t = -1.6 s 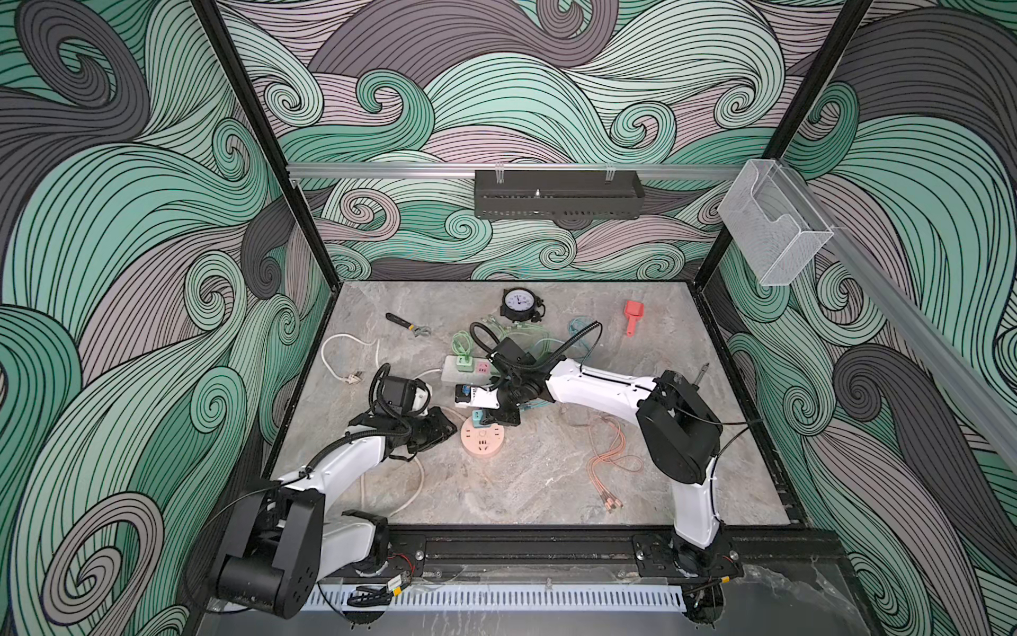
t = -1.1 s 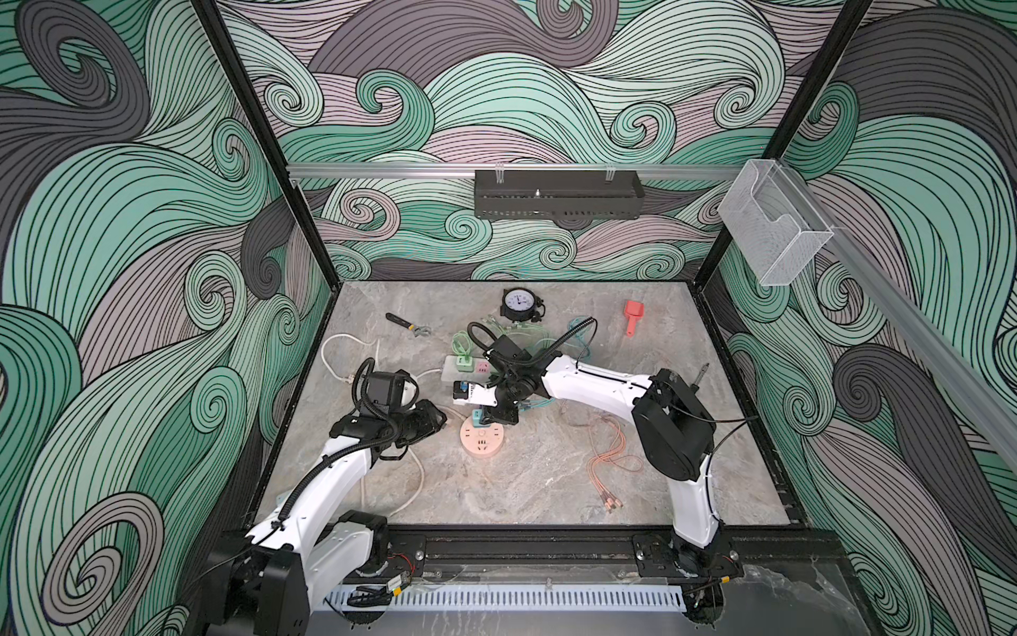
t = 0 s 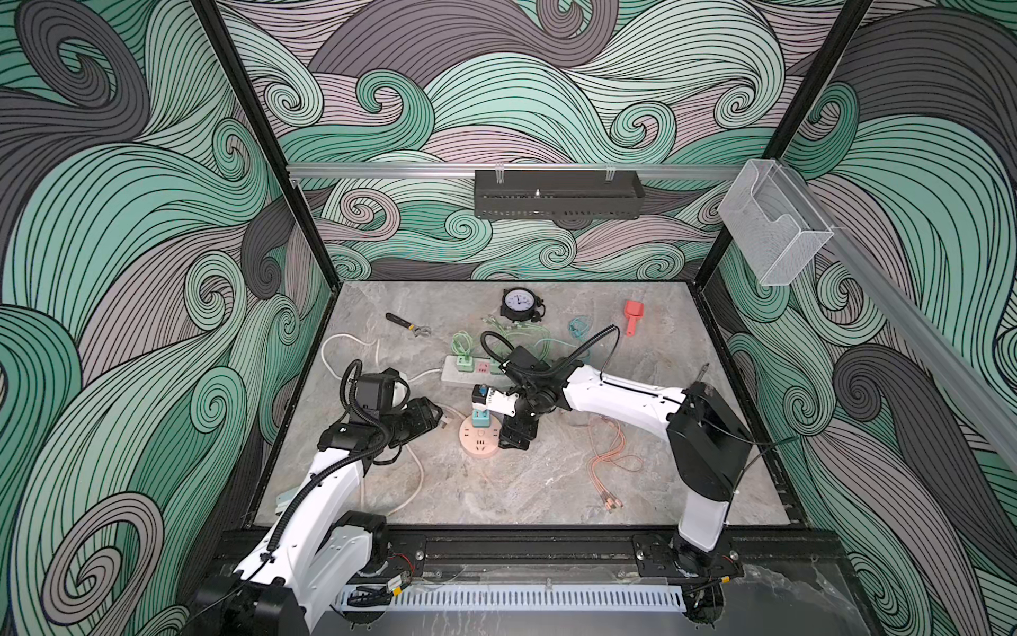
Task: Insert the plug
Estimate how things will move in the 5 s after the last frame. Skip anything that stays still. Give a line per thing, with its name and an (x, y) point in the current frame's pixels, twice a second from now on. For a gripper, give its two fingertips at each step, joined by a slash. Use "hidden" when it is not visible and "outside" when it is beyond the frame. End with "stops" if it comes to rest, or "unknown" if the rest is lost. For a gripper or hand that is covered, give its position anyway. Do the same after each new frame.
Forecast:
pink charging cable: (605, 452) (605, 452) (605, 452) (605, 452) (605, 452) (605, 452) (605, 458) (605, 467) (598, 470) stops
robot's left gripper: (425, 420)/(442, 410) (423, 416)/(443, 405) (423, 414)/(443, 403) (423, 411)/(442, 400) (422, 411)/(442, 400) (422, 411)/(442, 400) (439, 403)/(459, 393) (478, 386)/(489, 381) (492, 397)/(500, 394) stops
robot's right gripper: (501, 446)/(508, 415) (514, 473)/(517, 440) (549, 377)/(571, 364) (562, 369)/(588, 366) (564, 369)/(585, 370) (563, 372)/(581, 373) (571, 370)/(586, 368) (517, 397)/(525, 382) (499, 403)/(502, 385) (500, 410)/(502, 391) (506, 414)/(517, 378)

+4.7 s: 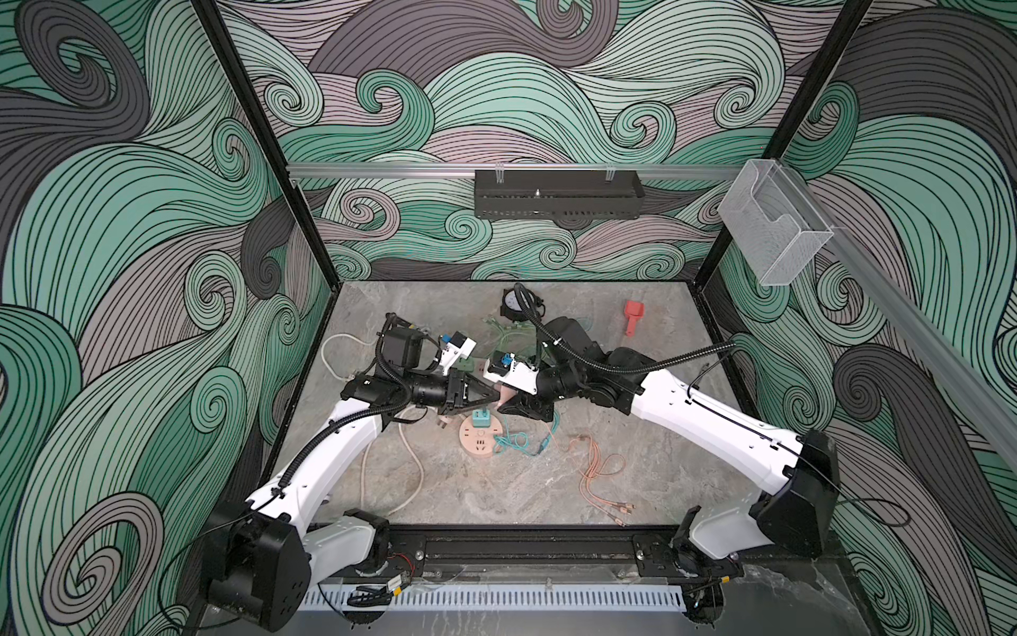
pink plug adapter: (505, 393) (505, 385) (505, 366) (501, 357) (500, 361) (502, 368) (515, 383) (499, 425) (481, 435) stops
pink charging cable: (594, 471) (588, 465) (566, 446) (545, 429) (543, 425) (545, 425) (556, 427) (548, 443) stops
robot's left gripper: (496, 398)/(500, 396) (494, 385)/(498, 383) (495, 370)/(497, 369) (494, 364)/(496, 363) (494, 363)/(495, 363) (494, 369)/(496, 369) (468, 379)/(476, 375) (443, 423)/(455, 414) (451, 427)/(459, 422) (457, 433)/(463, 429) (459, 434)/(464, 431)
robot's right gripper: (500, 409)/(502, 391) (520, 402)/(536, 374) (509, 383)/(520, 374) (501, 362)/(506, 360) (502, 357)/(504, 356) (503, 363)/(505, 361) (521, 377)/(525, 371) (499, 434)/(502, 424) (482, 441)/(484, 431) stops

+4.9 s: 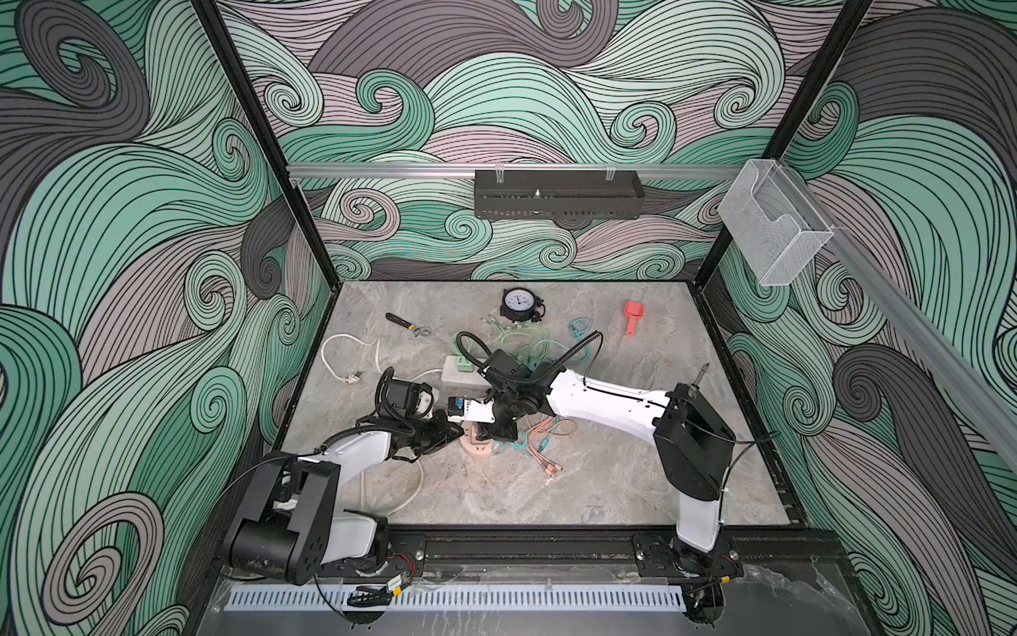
robot's left gripper: (459, 433)/(463, 431) (460, 433)/(463, 431) (460, 433)/(463, 431) (459, 433)/(462, 431) (457, 431)/(460, 429) (438, 412)/(450, 406) (399, 380)/(421, 370) (368, 374)/(396, 365) (365, 373)/(394, 367) (368, 371)/(402, 366) (368, 371)/(404, 366)
robot's right gripper: (479, 438)/(478, 427) (481, 437)/(481, 426) (480, 438)/(480, 427) (480, 439)/(480, 428) (480, 441)/(480, 431) (478, 442)/(479, 431) (486, 452)/(490, 428) (516, 459)/(525, 417) (589, 372)/(626, 357) (629, 374)/(669, 373) (629, 367)/(667, 367)

